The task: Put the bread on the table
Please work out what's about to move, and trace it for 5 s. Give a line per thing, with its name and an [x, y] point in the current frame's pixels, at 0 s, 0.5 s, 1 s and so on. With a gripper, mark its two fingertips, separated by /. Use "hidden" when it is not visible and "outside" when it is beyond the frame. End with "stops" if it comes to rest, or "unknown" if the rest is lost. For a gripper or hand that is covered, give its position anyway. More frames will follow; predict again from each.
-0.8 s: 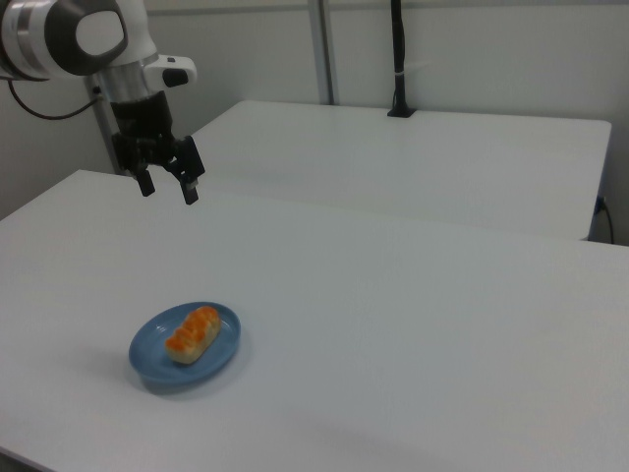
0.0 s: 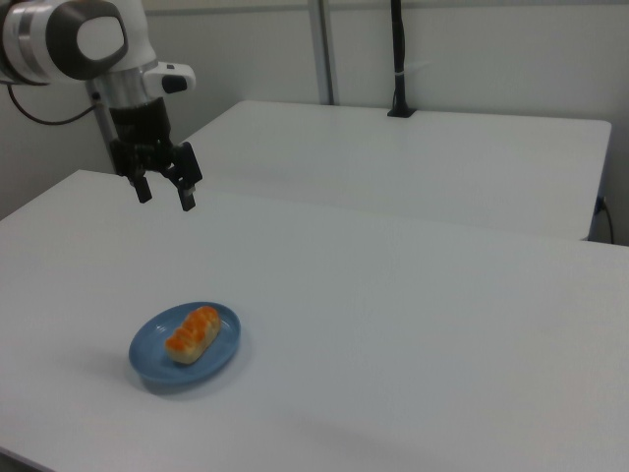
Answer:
golden bread roll: [193, 334] [193, 334] [193, 334] [194, 336] [203, 327] [225, 299] [247, 270] [255, 274] stops
gripper: [190, 208]/[150, 202] [198, 261]/[159, 253] [213, 328]/[176, 318] [211, 341]/[186, 334] [207, 333]/[189, 329] [222, 265]/[204, 262] [258, 270]/[240, 267] [265, 276]/[247, 274] [271, 278]/[243, 275] [271, 237]/[237, 233] [226, 178]/[189, 176]

